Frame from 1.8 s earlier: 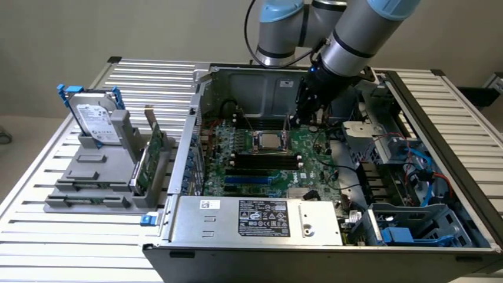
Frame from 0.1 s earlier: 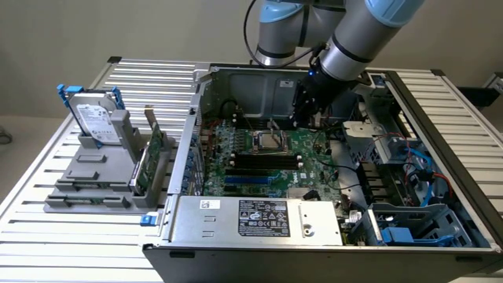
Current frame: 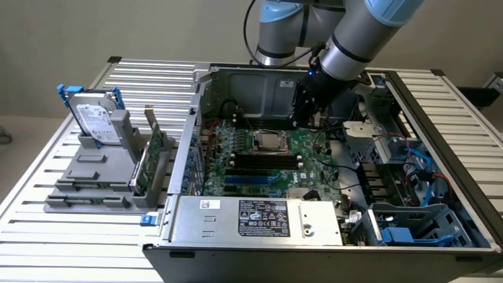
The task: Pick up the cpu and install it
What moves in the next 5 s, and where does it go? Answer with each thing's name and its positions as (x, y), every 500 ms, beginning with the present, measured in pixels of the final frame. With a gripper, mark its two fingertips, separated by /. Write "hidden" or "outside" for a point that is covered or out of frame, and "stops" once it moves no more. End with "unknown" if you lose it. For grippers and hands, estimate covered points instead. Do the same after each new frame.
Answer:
gripper: (292, 127)/(292, 127) (291, 127)/(291, 127) (289, 127)/(289, 127) (282, 125)/(282, 125) (273, 124)/(273, 124) (263, 123)/(263, 123) (254, 123)/(254, 122) (250, 123)/(250, 123) stops

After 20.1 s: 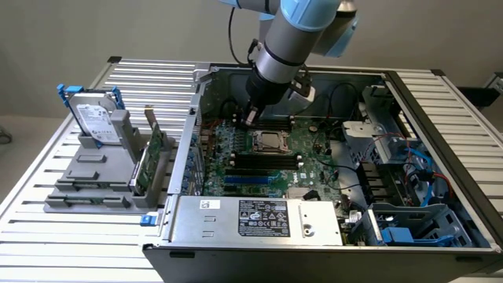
gripper: (244, 129)/(244, 129) (244, 128)/(244, 128) (244, 126)/(244, 126) (241, 125)/(242, 125) (241, 123)/(241, 123) (241, 123)/(241, 122) (241, 122)/(242, 122) (241, 121)/(241, 121) (240, 121)/(240, 121) (237, 121)/(238, 121) (236, 119)/(236, 119)

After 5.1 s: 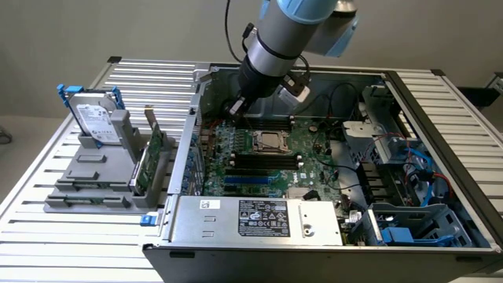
gripper: (236, 118)/(236, 118) (237, 114)/(237, 114) (239, 113)/(239, 112) (240, 112)/(241, 112) (236, 112)/(237, 111) stops

